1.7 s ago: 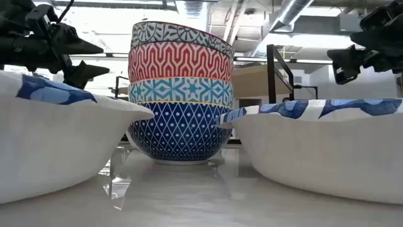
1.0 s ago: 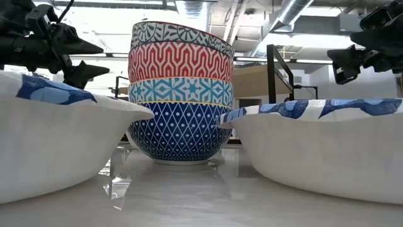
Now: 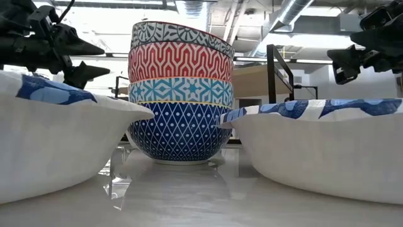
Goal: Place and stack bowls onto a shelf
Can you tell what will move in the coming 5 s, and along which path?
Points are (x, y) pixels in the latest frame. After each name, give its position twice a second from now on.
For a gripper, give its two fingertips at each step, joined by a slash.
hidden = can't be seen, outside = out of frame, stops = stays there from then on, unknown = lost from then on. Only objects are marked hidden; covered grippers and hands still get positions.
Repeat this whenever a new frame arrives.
robot's left gripper: (108, 70)/(103, 53) (110, 74)/(108, 58) (111, 36)/(106, 15) (84, 62)/(88, 47) (77, 112)/(75, 105) (68, 127)/(66, 119) (58, 121)/(58, 120) (77, 98)/(77, 98) (68, 102)/(66, 91) (59, 140)/(53, 131) (44, 141)/(44, 141)
robot's right gripper: (352, 42)/(329, 57) (352, 42)/(329, 57) (353, 43)/(329, 56) (352, 42)/(329, 57) (352, 41)/(329, 57) (352, 41)/(329, 57) (352, 38)/(329, 55) (350, 29)/(330, 51) (347, 30)/(332, 56) (345, 32)/(330, 58) (345, 36)/(330, 61)

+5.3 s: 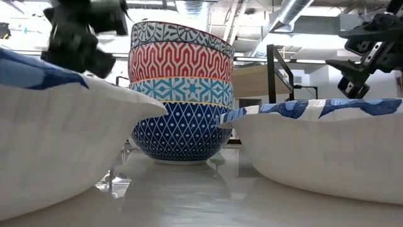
robot's left gripper: (60, 101)/(60, 101) (127, 28)/(127, 28) (150, 50)/(150, 50) (157, 74)/(157, 74) (153, 79)/(154, 79) (143, 78)/(155, 74) (116, 55)/(130, 48) (96, 73)/(115, 68) (110, 122)/(129, 112) (117, 142)/(135, 130) (128, 141)/(129, 140)
robot's right gripper: (341, 38)/(328, 63) (333, 43)/(323, 67) (330, 44)/(321, 68) (330, 44)/(321, 68) (330, 46)/(321, 69) (330, 46)/(321, 69) (329, 47)/(321, 70) stops

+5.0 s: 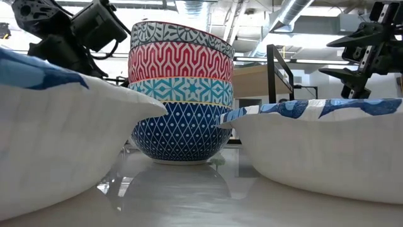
white paper bowl with blue rim: hidden hidden (94, 59) (123, 27) (145, 16) hidden hidden hidden hidden hidden hidden
robot's left gripper: (128, 141)/(129, 140) (100, 126)/(100, 126) (63, 77)/(63, 77) (112, 16)/(112, 16) (140, 16)/(140, 16) (146, 35)/(146, 35) (157, 61)/(157, 61) (162, 69)/(162, 69) (160, 71)/(162, 70) (156, 71)/(166, 65) (140, 59)/(153, 51)

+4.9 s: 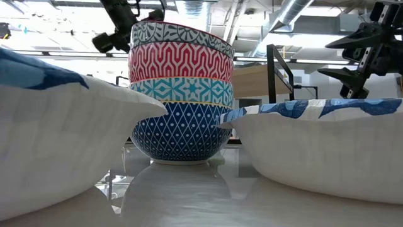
white paper bowl with blue rim: (55, 130) (55, 130) (55, 130) (55, 130) (55, 129) (56, 103) (43, 100) (31, 113) hidden hidden hidden
robot's left gripper: (142, 63)/(155, 56) (126, 30)/(138, 14) (93, 29)/(97, 8) (45, 63)/(32, 42) (16, 112)/outside outside outside outside outside (144, 5)/(144, 5) (157, 25)/(157, 25)

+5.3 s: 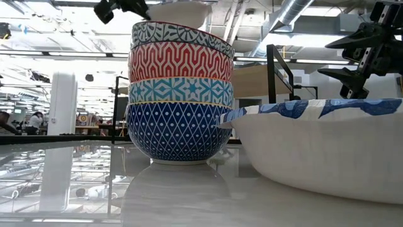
white paper bowl with blue rim: (332, 147) (332, 147) (332, 147) (332, 147) (332, 147) (332, 147) (332, 147) (332, 147) (333, 133) (322, 113) (292, 115)
robot's left gripper: (152, 20)/(152, 20) (160, 44)/(160, 44) (157, 56)/(157, 56) (156, 58)/(156, 58) (157, 57)/(157, 57) (157, 60)/(160, 58) (152, 59)/(160, 53) (138, 40)/(148, 32) (127, 11)/outside outside outside
robot's right gripper: (326, 51)/(320, 74) (326, 51)/(320, 74) (326, 51)/(320, 74) (326, 51)/(320, 74) (326, 51)/(320, 74) (326, 51)/(320, 74) (328, 52)/(321, 75) (354, 87)/(350, 111) (357, 80)/(350, 107) (379, 136)/(368, 160) (345, 63)/(334, 106)

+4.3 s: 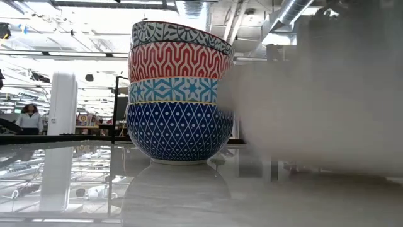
white paper bowl with blue rim: (334, 112) (304, 114) (275, 116) (205, 113) (66, 108) (41, 113) (41, 113) (41, 113) (39, 114) (31, 98) (22, 28)
navy diamond-patterned bowl: (180, 132) (180, 132) (180, 132) (179, 132) (173, 133) (159, 132) stops
turquoise star-patterned bowl: (181, 100) hidden hidden hidden (175, 102) (160, 103) stops
red and white patterned bowl: (181, 69) hidden hidden hidden (173, 71) (157, 71) stops
black and white floral bowl: (182, 46) (182, 46) (182, 46) (181, 48) (175, 50) (157, 49) stops
robot's left gripper: (121, 1)/outside outside outside outside outside outside outside outside outside outside outside
robot's right gripper: (362, 102)/(352, 129) (375, 98)/(364, 134) (378, 85)/(365, 112) outside (251, 55)/(245, 78) (317, 15)/(305, 40) outside outside outside outside outside/(388, 9)

